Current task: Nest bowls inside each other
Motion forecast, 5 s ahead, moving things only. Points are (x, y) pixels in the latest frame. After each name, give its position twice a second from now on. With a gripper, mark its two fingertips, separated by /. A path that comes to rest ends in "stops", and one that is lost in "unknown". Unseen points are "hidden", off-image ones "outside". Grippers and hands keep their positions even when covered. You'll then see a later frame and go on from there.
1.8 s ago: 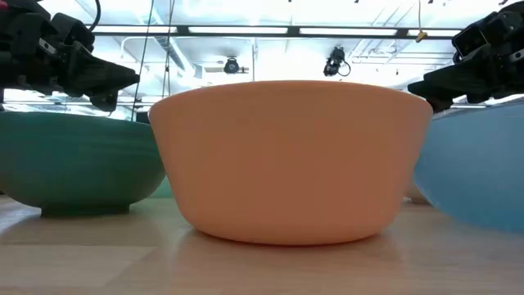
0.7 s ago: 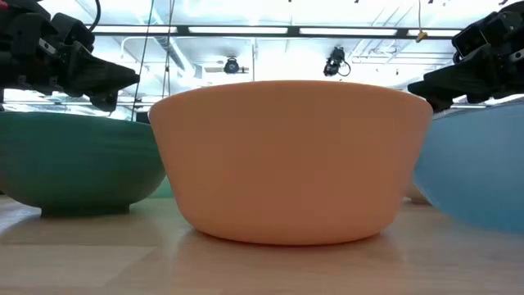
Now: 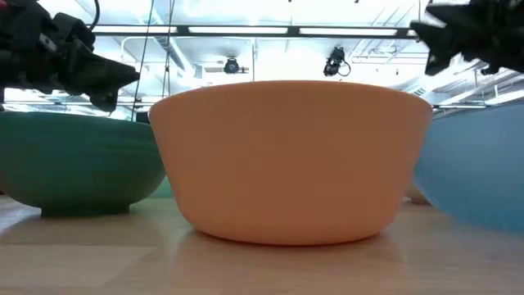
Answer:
robot's left gripper: (137, 74)/(133, 69) (135, 32)/(130, 24) (134, 24)/(129, 14) (134, 21)/(130, 12) (134, 20)/(129, 11) (153, 25)/(151, 18) (174, 50)/(174, 45) (154, 59)/(152, 55) (116, 100)/(111, 100) (105, 130)/(98, 132) (88, 142)/(79, 142)
robot's right gripper: outside/(417, 15) outside outside outside outside (409, 7)/(401, 21) (379, 37)/(376, 47) (453, 51)/(448, 60) outside (506, 33)/(501, 46) (483, 23)/(480, 36)

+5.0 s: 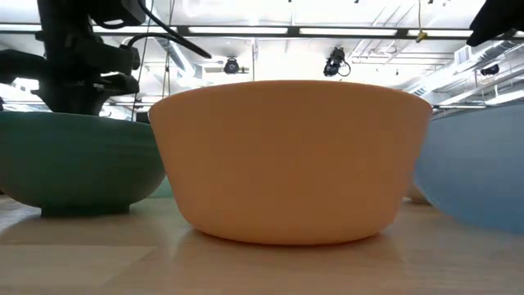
light green bowl: (151, 171) (151, 171) (151, 171) (151, 171) (152, 167) (170, 135) (250, 18) (339, 6) (414, 13) (422, 37) (432, 59)
robot's left gripper: (88, 142)/(79, 142) (89, 145)/(79, 146) (91, 149)/(81, 151) (101, 149)/(91, 151) (105, 167)/(95, 168) (112, 158)/(111, 159) (231, 7)/(231, 7) outside outside outside outside
robot's right gripper: (483, 23)/(480, 36) (479, 20)/(476, 34) (475, 19)/(473, 33) (473, 20)/(470, 33) (473, 20)/(470, 34) (472, 20)/(469, 34) (430, 36)/(436, 42) outside outside outside outside

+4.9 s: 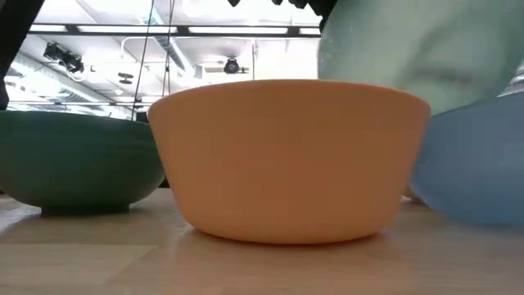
light green bowl: (422, 45) (475, 116) (508, 159) (508, 159) (508, 159) (508, 159) (506, 152) (504, 134) (504, 113) stops
orange bowl: (288, 160) (268, 159) (256, 159) stops
robot's left gripper: outside outside outside (216, 1)/outside outside outside outside outside outside outside outside
robot's right gripper: outside outside outside (471, 40)/(475, 46) outside outside outside outside outside outside (457, 49)/(457, 49)

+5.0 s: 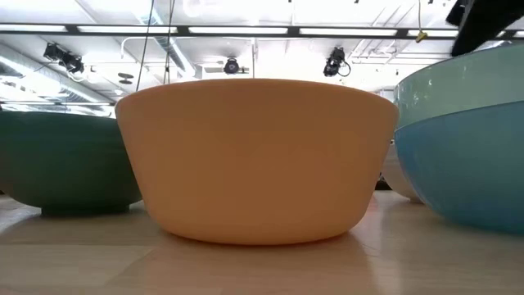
light green bowl: (504, 113) (504, 113) (504, 113) (504, 113) (504, 113) (504, 113) (505, 127) (507, 144) stops
robot's left gripper: outside outside outside (377, 57)/(379, 48) (395, 62)/(398, 50) (398, 71)/(401, 59) (406, 89)/(409, 77) outside outside outside outside
robot's right gripper: (457, 49)/(457, 49) (411, 20)/(411, 20) outside outside outside outside outside outside (368, 55)/(369, 58) (330, 88)/(342, 115) (335, 111)/(346, 136)

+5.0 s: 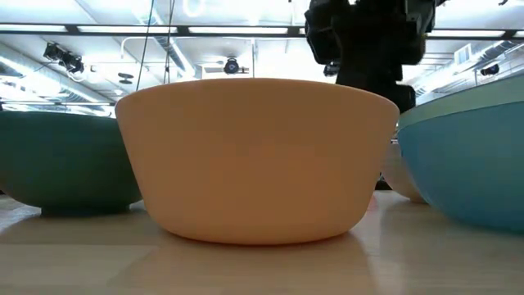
orange bowl: (256, 159) (260, 160) (294, 129) (330, 33) (475, 57) (508, 118) stops
robot's left gripper: outside outside outside outside outside outside (229, 27)/(226, 23) (252, 112)/(247, 114) (267, 97)/(260, 102) (259, 129)/(248, 135) (267, 148)/(256, 155)
robot's right gripper: (335, 111)/(346, 136) (319, 154)/(330, 169) (314, 150)/(314, 151) (325, 56)/(325, 57) (478, 61)/(478, 61) (511, 58)/(511, 73) (436, 6)/(441, 19) outside stops

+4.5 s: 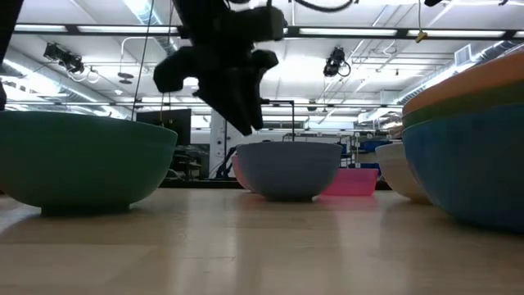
gray bowl: (289, 170) (287, 166) (285, 163) (355, 47) (418, 10) (453, 42) (474, 68) (494, 90) (506, 103) stops
robot's left gripper: (259, 129)/(248, 135) (267, 148)/(256, 155) (265, 162)/(264, 162) (339, 5)/(339, 5) outside outside outside outside (349, 60)/(347, 57) (292, 57)/(289, 53) outside
robot's right gripper: outside outside outside outside outside outside outside outside outside/(455, 3) (424, 69)/(436, 73) (378, 106)/(392, 111)

